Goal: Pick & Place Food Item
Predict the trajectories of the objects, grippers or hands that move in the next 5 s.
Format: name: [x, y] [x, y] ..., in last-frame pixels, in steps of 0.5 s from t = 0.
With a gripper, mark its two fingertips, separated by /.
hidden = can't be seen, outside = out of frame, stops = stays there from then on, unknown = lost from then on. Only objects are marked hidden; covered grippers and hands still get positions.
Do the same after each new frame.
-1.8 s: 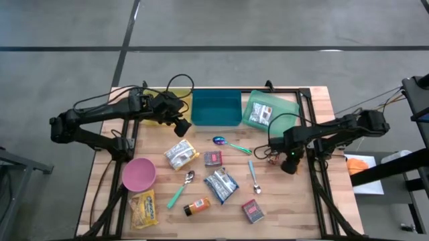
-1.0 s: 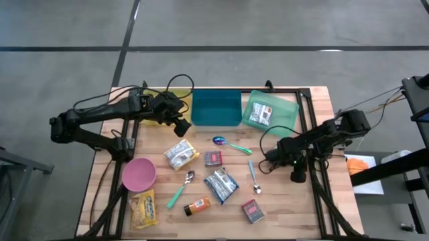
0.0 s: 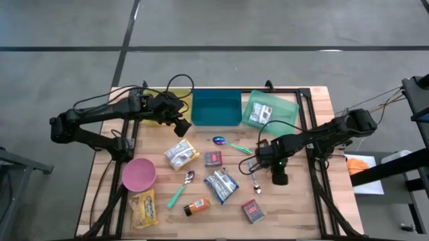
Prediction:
wooden-handled spoon: hidden [281, 164] [281, 164] [282, 165] [283, 165] [282, 166] [275, 165] [261, 157] [248, 145] [239, 135] [237, 127]
robot's left gripper: [182, 116]/[191, 125] [182, 116]/[191, 126] [182, 116]/[191, 126] [182, 116]/[191, 126] [182, 117]/[191, 126] [182, 117]/[191, 126] [183, 117]/[191, 126] [188, 121]/[197, 125] [206, 123]/[214, 123] [212, 125]/[221, 124] [213, 119]/[221, 118]
robot's right gripper: [274, 175]/[274, 173] [275, 174]/[274, 172] [280, 167]/[279, 158] [281, 169]/[279, 159] [282, 165]/[282, 162] [282, 165]/[281, 164] [274, 168]/[274, 167] [260, 157]/[260, 156] [247, 143]/[247, 142] [239, 137]/[239, 136] [236, 130]/[236, 129]

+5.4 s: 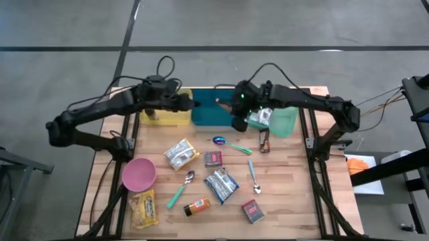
wooden-handled spoon: [231, 110] [219, 103] [219, 108] [223, 114] [225, 119] [225, 121] stops
robot's left gripper: [192, 105]/[200, 104] [184, 104]/[190, 107] [179, 108]/[185, 113] [179, 108]/[185, 112] [179, 108]/[185, 112] [179, 108]/[185, 112] [179, 108]/[185, 112] [179, 108]/[185, 112] [179, 107]/[185, 111] [179, 109]/[185, 114] [180, 110]/[187, 116]
robot's right gripper: [230, 113]/[231, 112] [220, 106]/[221, 105] [220, 110]/[220, 109] [224, 117]/[224, 117] [227, 123]/[227, 122] [226, 124]/[226, 124] [226, 126]/[227, 123] [227, 127]/[227, 123] [227, 121]/[228, 117] [247, 120]/[251, 117] [262, 133]/[267, 132]

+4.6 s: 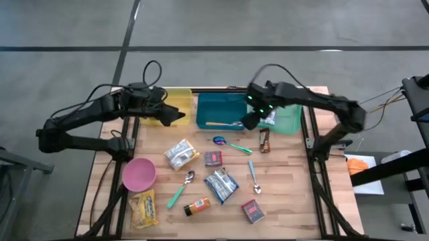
brown snack packet: [264, 141] [264, 141] [264, 141] [263, 142] [262, 144] [261, 145] [245, 145] [229, 145] [224, 143] [221, 139] [219, 140]
robot's left gripper: [179, 110]/[186, 115] [180, 110]/[187, 116] [180, 111]/[187, 117] [180, 112]/[186, 118] [180, 112]/[186, 118] [182, 117]/[186, 124] [188, 123]/[190, 131] [197, 122]/[199, 130] [206, 127]/[208, 135] [210, 131]/[212, 139] [212, 133]/[212, 134]
robot's right gripper: [251, 123]/[255, 120] [263, 134]/[268, 133] [266, 136]/[271, 135] [264, 140]/[269, 139] [263, 144]/[265, 143] [254, 148]/[255, 147] [237, 152]/[237, 152] [227, 150]/[227, 149] [223, 142]/[223, 142] [219, 141]/[219, 141] [219, 143]/[219, 143]

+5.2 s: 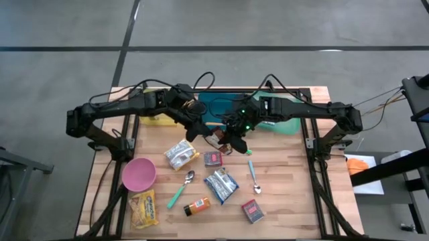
brown snack packet: [219, 141] [215, 141] [204, 129] [192, 118] [181, 106] [174, 101] [177, 104] stops
robot's left gripper: [212, 134]/[212, 135] [209, 137]/[209, 137] [201, 129]/[201, 129] [189, 116]/[189, 116] [179, 103]/[179, 103] [179, 101]/[179, 101] [178, 102]/[178, 102] [179, 105]/[179, 105] [178, 101]/[178, 101] [177, 102]/[177, 102] [179, 104]/[179, 104]
robot's right gripper: [219, 143]/[219, 143] [220, 146]/[220, 143] [221, 147]/[221, 139] [231, 137]/[233, 128] [248, 128]/[252, 119] [258, 130]/[263, 123] stops

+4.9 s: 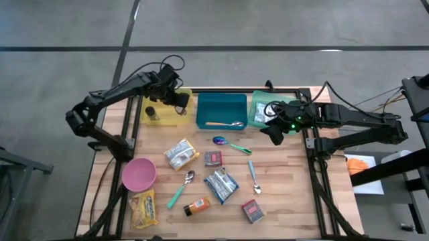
robot's left gripper: [179, 104]/[179, 104] [180, 106]/[180, 106] [181, 109]/[181, 109] [181, 111]/[181, 111] [180, 115]/[180, 115] [181, 115]/[182, 115] [179, 114]/[183, 115] [178, 114]/[184, 115] [176, 109]/[183, 110] [176, 108]/[182, 110] [183, 112]/[187, 116]
robot's right gripper: [260, 131]/[265, 125] [260, 131]/[265, 125] [260, 131]/[265, 125] [260, 131]/[265, 125] [260, 131]/[265, 125] [260, 131]/[265, 125] [260, 131]/[265, 125] [261, 131]/[265, 125] [260, 131]/[265, 125] [255, 133]/[258, 126] [239, 137]/[241, 127]

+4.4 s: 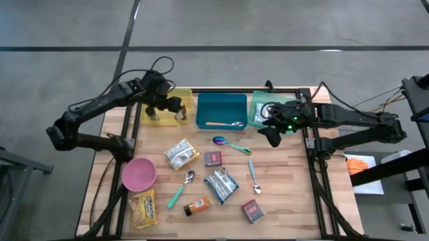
iridescent spoon: [232, 145] [232, 145] [232, 145] [232, 145] [232, 145] [232, 145] [233, 147] [235, 140] [233, 115] [222, 108] [221, 114]
robot's left gripper: [176, 107]/[182, 109] [182, 112]/[187, 115] [185, 114]/[188, 119] stops
robot's right gripper: [257, 132]/[261, 125] [241, 135]/[243, 125] [237, 145]/[238, 136] [233, 145]/[234, 141] [226, 151]/[227, 145] [227, 151]/[228, 144] [228, 150]/[228, 149] [231, 142]/[231, 142] [228, 113]/[228, 112] [218, 106]/[218, 106] [217, 115]/[217, 114]

